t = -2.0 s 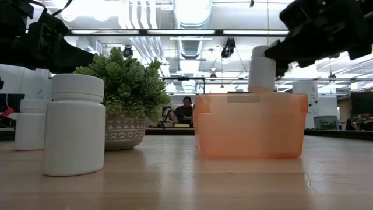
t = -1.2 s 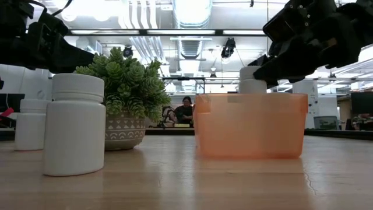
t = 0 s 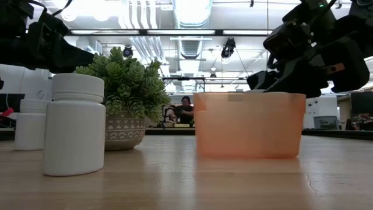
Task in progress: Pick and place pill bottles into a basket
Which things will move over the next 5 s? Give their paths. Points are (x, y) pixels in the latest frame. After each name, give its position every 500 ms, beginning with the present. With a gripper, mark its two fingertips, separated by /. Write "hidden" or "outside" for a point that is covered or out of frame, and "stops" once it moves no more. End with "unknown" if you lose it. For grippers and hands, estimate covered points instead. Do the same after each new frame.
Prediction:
robot's right gripper: (257, 102)/(245, 103) (256, 99)/(244, 101) (255, 99)/(243, 100) (257, 103)/(243, 105) (257, 100)/(244, 102) (251, 75)/(239, 78) (240, 65)/(237, 67) (235, 82)/(236, 84) (234, 87)/(236, 89) (223, 106)/(226, 108) (211, 111)/(216, 113)

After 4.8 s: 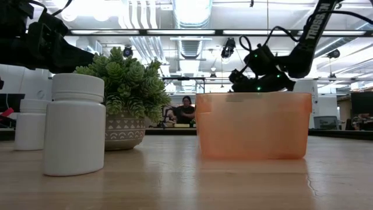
white pill bottle: hidden hidden hidden hidden hidden hidden hidden (234, 82) (242, 72) (247, 69) (248, 76)
robot's right gripper: (214, 112)/(218, 114) (211, 113)/(215, 115) (210, 116)/(217, 119) (210, 116)/(216, 118) (211, 116)/(214, 117) (211, 111)/(213, 112) (220, 87)/(222, 90) (232, 68)/(229, 72) (243, 55)/(235, 60) (250, 53)/(239, 59) (251, 59)/(240, 64)

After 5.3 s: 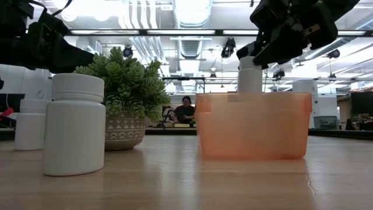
white pill bottle: (249, 80) (238, 110) hidden hidden hidden hidden hidden hidden hidden hidden hidden
robot's right gripper: (252, 63)/(241, 67) (240, 92)/(230, 96) (246, 98)/(236, 101) (248, 101)/(238, 104) (247, 104)/(236, 107) (247, 103)/(236, 108) (239, 92)/(229, 97) (233, 85)/(223, 91) (228, 62)/(220, 70) (268, 26)/(254, 37) (292, 11)/(276, 23)

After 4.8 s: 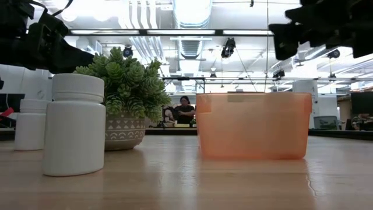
robot's right gripper: (283, 15)/(269, 27) outside/(288, 10) outside outside outside/(322, 4) (322, 14)/(305, 24) (315, 31)/(301, 40) (310, 44)/(298, 51) stops

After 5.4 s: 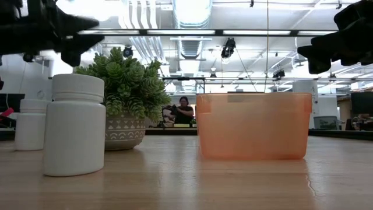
robot's left gripper: (105, 37)/(101, 27) outside outside outside outside outside outside outside outside outside outside

